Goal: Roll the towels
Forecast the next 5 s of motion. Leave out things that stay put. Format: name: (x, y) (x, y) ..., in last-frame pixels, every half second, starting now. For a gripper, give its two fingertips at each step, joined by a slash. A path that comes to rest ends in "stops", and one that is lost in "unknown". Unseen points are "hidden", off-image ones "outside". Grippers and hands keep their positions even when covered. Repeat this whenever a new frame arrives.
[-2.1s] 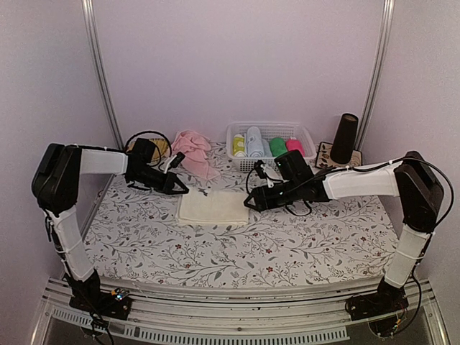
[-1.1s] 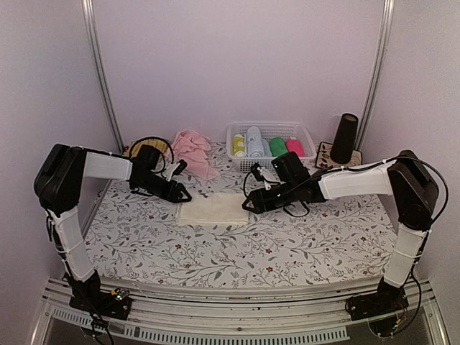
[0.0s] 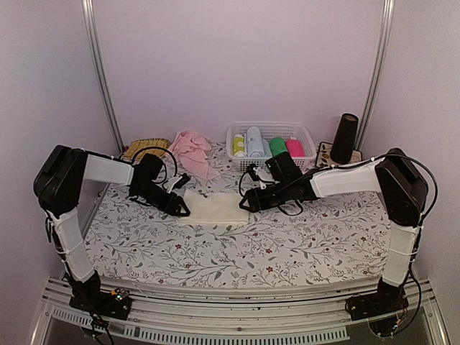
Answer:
cream towel: (213, 208) (213, 208) (213, 208) (209, 208) (209, 208) (209, 208) (209, 208) (209, 208) (219, 213) (235, 220) (234, 218)
robot's left gripper: (182, 212)/(189, 214) (186, 217)/(186, 217) (180, 218)/(182, 219) (174, 183)/(185, 188) (195, 194)/(202, 195) (182, 193)/(192, 193) (176, 171)/(189, 173) (172, 195)/(183, 198) (189, 195)/(197, 198) (223, 194)/(233, 206) (200, 158)/(216, 176)
robot's right gripper: (240, 206)/(254, 203) (241, 206)/(254, 203) (241, 208)/(255, 205) (233, 195)/(246, 192) (223, 195)/(235, 194) (224, 198)/(236, 199) (225, 191)/(239, 190) (249, 184)/(272, 178) (262, 190)/(286, 183) (264, 197)/(287, 186) (253, 223)/(269, 198)

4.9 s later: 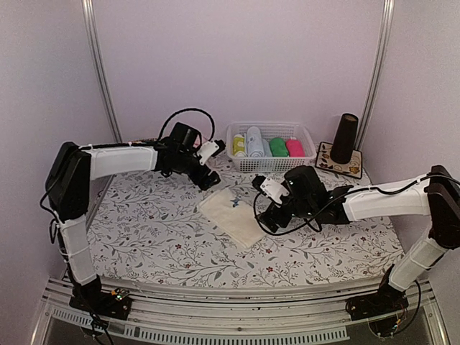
cream towel: (234, 218) (234, 218) (234, 218) (234, 209) (234, 208) (234, 208) (234, 208) (234, 208) (233, 209) stops
robot's left gripper: (204, 164)/(219, 182) (194, 192)/(207, 210) (194, 197)/(205, 216) (196, 179)/(209, 197) (184, 170)/(199, 191) (205, 215)/(208, 245) (217, 224)/(217, 248) (222, 223)/(222, 240) (223, 235)/(223, 237) (218, 234)/(218, 235) (213, 227)/(213, 227)
robot's right gripper: (256, 218)/(273, 194) (253, 232)/(266, 204) (262, 212)/(281, 184) (267, 205)/(289, 177) (256, 240)/(260, 214) (251, 229)/(260, 201) (273, 208)/(292, 182) (274, 208)/(293, 183) (271, 215)/(288, 189) (261, 238)/(269, 208) (241, 251)/(242, 226)

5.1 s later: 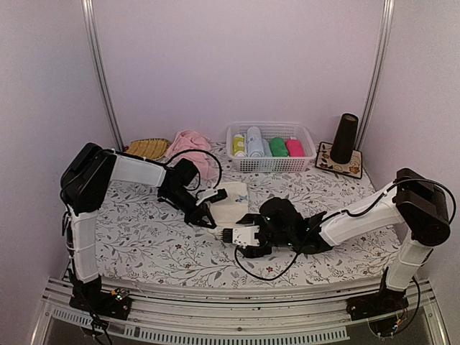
robot's left gripper: (214, 226)/(214, 226) (214, 224)/(214, 224) (215, 223)/(215, 223) (215, 222)/(215, 223) (207, 209)/(210, 221) (200, 199)/(204, 217) (209, 206)/(210, 224) (217, 212)/(215, 227) (217, 210)/(215, 223) (217, 216)/(216, 217) (218, 220)/(218, 222)
robot's right gripper: (237, 248)/(238, 224) (235, 226)/(238, 206) (237, 233)/(239, 220) (240, 221)/(241, 220) (240, 215)/(240, 214) (242, 221)/(242, 220) (244, 218)/(244, 218) (242, 217)/(242, 217) (241, 216)/(241, 216) (241, 216)/(241, 216) (252, 207)/(259, 201)

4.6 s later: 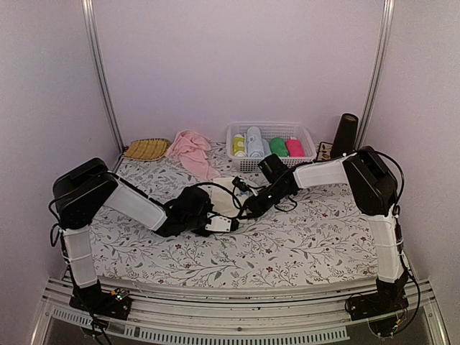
cream towel: (229, 201) (230, 206) (230, 206) (230, 207) (229, 208) (228, 210) (226, 213) stops
robot's left gripper: (217, 216)/(217, 217) (218, 222)/(217, 224) (218, 223)/(218, 224) (218, 224)/(217, 225) (217, 224)/(217, 225) (208, 215)/(205, 235) (191, 214)/(190, 240) (192, 216)/(191, 241) (205, 220)/(202, 237) (212, 213)/(209, 228) (212, 224)/(212, 226)
robot's right gripper: (240, 217)/(243, 215) (258, 207)/(266, 197) (246, 243)/(248, 222) (239, 232)/(240, 213) (237, 223)/(237, 218) (235, 225)/(235, 223) (233, 230)/(233, 228) stops

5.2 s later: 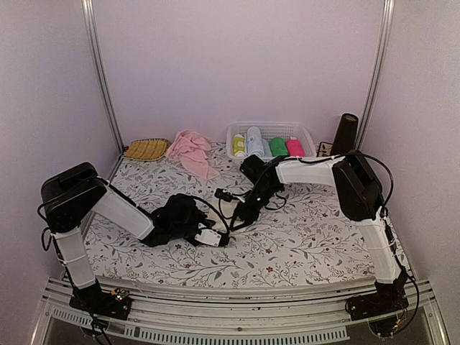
robot's left gripper: (213, 224)/(213, 226) (219, 228)/(218, 230) (220, 226)/(220, 228) (218, 230)/(218, 231) (217, 231)/(217, 233) (206, 220)/(202, 238) (195, 216)/(193, 242) (202, 214)/(202, 236) (212, 217)/(209, 236) (213, 230)/(213, 231) (219, 230)/(219, 232)
robot's right gripper: (232, 229)/(235, 224) (252, 214)/(258, 198) (246, 241)/(247, 219) (240, 234)/(240, 214) (238, 230)/(237, 221) (236, 228)/(236, 225) (231, 228)/(231, 225) (230, 232)/(230, 229) (231, 233)/(232, 231) (231, 234)/(232, 230) (244, 230)/(248, 212)

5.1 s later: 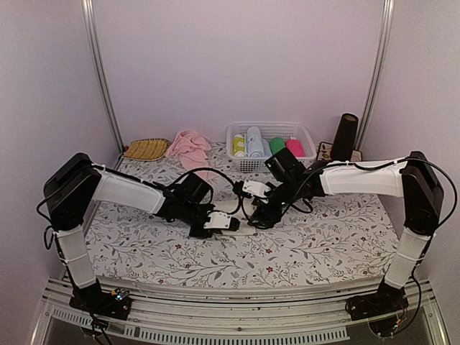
robot's left gripper: (220, 230)/(220, 232) (221, 228)/(221, 229) (220, 228)/(220, 229) (214, 223)/(212, 234) (196, 217)/(194, 240) (206, 219)/(205, 238) (213, 225)/(210, 243) (215, 223)/(214, 232) (219, 225)/(219, 227) (225, 226)/(225, 228) (227, 227)/(226, 228)
robot's right gripper: (249, 225)/(253, 206) (247, 237)/(249, 215) (242, 234)/(242, 216) (237, 227)/(237, 223) (235, 227)/(236, 224) (232, 231)/(232, 228) (233, 232)/(233, 229) (233, 232)/(233, 229) (237, 235)/(239, 225) (257, 229)/(262, 209) (256, 235)/(259, 212)

